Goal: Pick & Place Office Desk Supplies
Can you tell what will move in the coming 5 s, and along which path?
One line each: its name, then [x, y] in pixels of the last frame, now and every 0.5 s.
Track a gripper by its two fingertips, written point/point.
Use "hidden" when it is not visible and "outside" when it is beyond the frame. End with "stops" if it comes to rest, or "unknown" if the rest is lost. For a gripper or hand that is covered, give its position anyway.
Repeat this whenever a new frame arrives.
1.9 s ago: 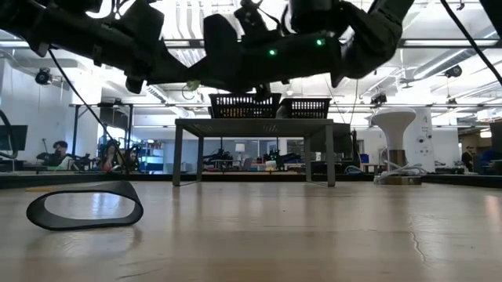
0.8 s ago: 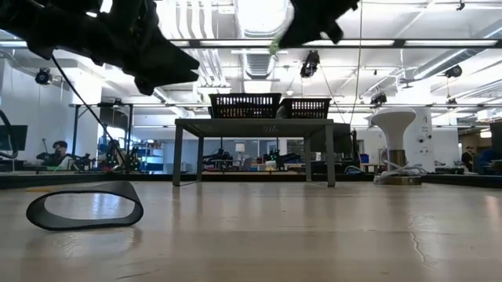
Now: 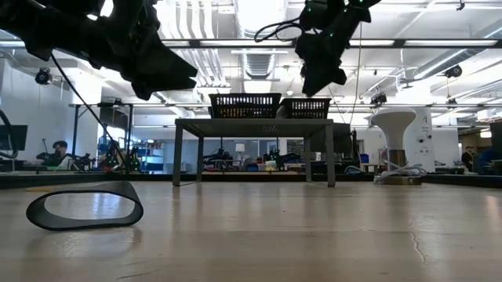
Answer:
robot's left gripper: [197, 84]/[197, 74] [196, 85]/[197, 75] [196, 85]/[197, 75] [196, 85]/[197, 74] [180, 75]/[177, 56] [156, 65]/[153, 43] [155, 69]/[153, 48] [159, 72]/[163, 61] [178, 96]/[187, 95] [191, 117]/[198, 113] [191, 113]/[196, 108]
robot's right gripper: [304, 93]/[307, 96] [294, 36]/[298, 42] [257, 38]/[256, 47] [193, 73]/[175, 97] [136, 130]/[107, 144] [96, 168]/[80, 180] [136, 185]/[135, 187] [229, 88]/[229, 88] [263, 65]/[264, 65] [256, 94]/[257, 94] [255, 70]/[258, 72]

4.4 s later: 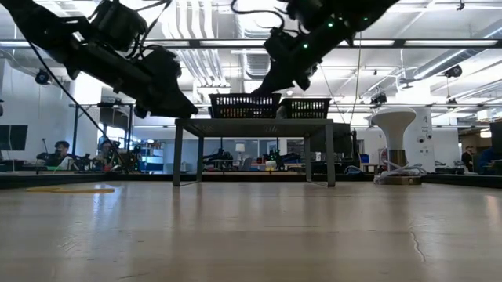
yellow rubber band: [71, 190] [71, 190] [71, 190] [71, 190] [71, 190] [71, 190] [75, 190] [82, 191] [88, 192] stops
robot's left gripper: [191, 117]/[198, 113] [191, 116]/[197, 112] [172, 107]/[178, 106] [165, 91]/[171, 89] [88, 145]/[84, 143] [73, 182]/[69, 186] [80, 195]/[76, 197] [150, 115]/[150, 115] [173, 61]/[173, 61] [132, 154]/[123, 155] [121, 176]/[106, 178]
robot's right gripper: [259, 92]/[259, 92] [254, 77]/[258, 79] [254, 73]/[256, 75] [257, 53]/[258, 54] [269, 49]/[270, 50] [269, 49]/[270, 50] [269, 49]/[270, 50] [269, 49]/[270, 50] [270, 55]/[271, 56] [266, 62]/[267, 63] [265, 60]/[266, 60]

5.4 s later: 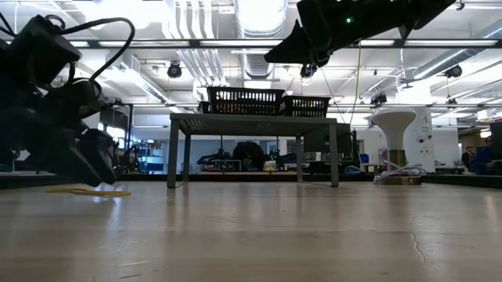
yellow rubber band: [88, 192] [91, 192] [142, 159] [212, 83] [247, 71] hidden hidden hidden hidden hidden hidden
black plastic basket: [246, 101] [246, 101] [246, 101] [246, 101] [246, 101] [246, 102] [245, 102] [245, 101] [245, 101] [242, 101] [233, 99]
black plastic basket: [305, 107] [305, 107] [305, 107] [305, 107] [305, 107] [305, 107] [305, 107] [305, 107] [304, 107] [302, 106] [293, 106]
robot's left gripper: [115, 182]/[99, 184] [115, 197]/[105, 201] [147, 161]/[147, 161] [239, 19]/[239, 19] [268, 41]/[268, 41] [239, 89]/[239, 89] [241, 83]/[241, 85] [233, 52]/[234, 51] [190, 89]/[192, 89] [166, 100]/[169, 100] [169, 102]/[171, 102]
robot's right gripper: [265, 60]/[266, 60] [265, 60]/[266, 61] [265, 60]/[267, 61] [265, 59]/[266, 60] [297, 48]/[299, 48] [307, 51]/[308, 52] [307, 53]/[308, 53] [308, 68]/[309, 69] [325, 80]/[327, 80] [313, 106]/[314, 106] [310, 89]/[311, 89]

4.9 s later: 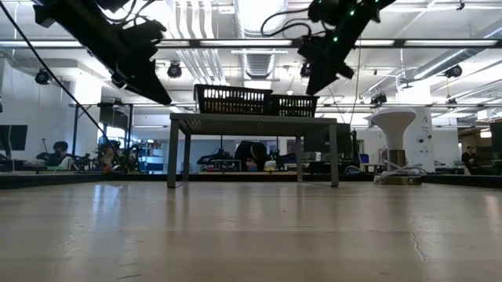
yellow rubber band: hidden hidden hidden hidden hidden [6, 210] [16, 211] [82, 137] [189, 68] [230, 60] [228, 89]
robot's left gripper: [168, 102]/[171, 102] [150, 94]/[142, 90] [53, 122]/[30, 114] outside outside [7, 221]/outside [27, 205]/[25, 205] [134, 68]/[133, 68] [223, 0]/[223, 0] [244, 18]/[244, 18] [236, 63]/[236, 63]
robot's right gripper: [306, 96]/[307, 96] [295, 60]/[296, 61] [281, 70]/[280, 71] [241, 74]/[239, 76] [241, 76]/[240, 79] [241, 75]/[239, 77] [241, 75]/[239, 77] [240, 74]/[238, 77] [274, 54]/[273, 56] [300, 61]/[299, 63] [296, 65]/[295, 67]

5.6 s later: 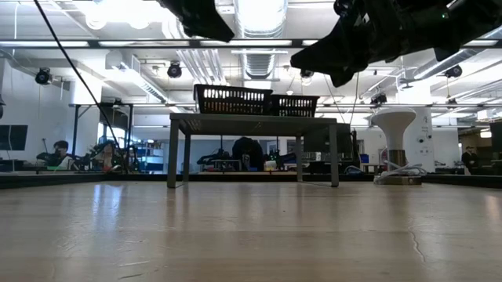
robot's left gripper: [231, 42]/[234, 39] [212, 63]/[213, 59] [213, 87]/[214, 83] [212, 88]/[214, 84] [213, 88]/[214, 83] [209, 86]/[210, 81] [144, 11]/outside [109, 49]/[93, 43] [111, 54]/[96, 49] [114, 61]/[113, 61] [121, 67]/[121, 67]
robot's right gripper: [291, 62]/[291, 64] [333, 45]/[330, 47] [381, 50]/[379, 54] [402, 51]/[402, 51] [404, 60]/[404, 60] [404, 61]/[404, 61] [404, 68]/[404, 68] stops

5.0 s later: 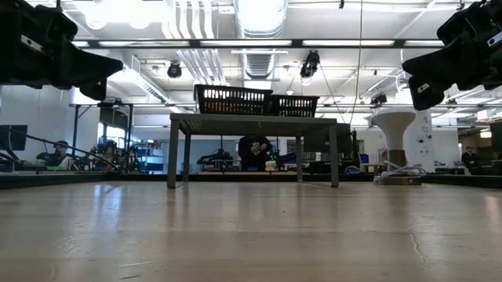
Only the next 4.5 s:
robot's right gripper: [404, 67]/[404, 67] [404, 67]/[404, 67] [404, 67]/[404, 67] [403, 66]/[403, 66] [399, 67]/[399, 67] [397, 76]/[397, 76] stops

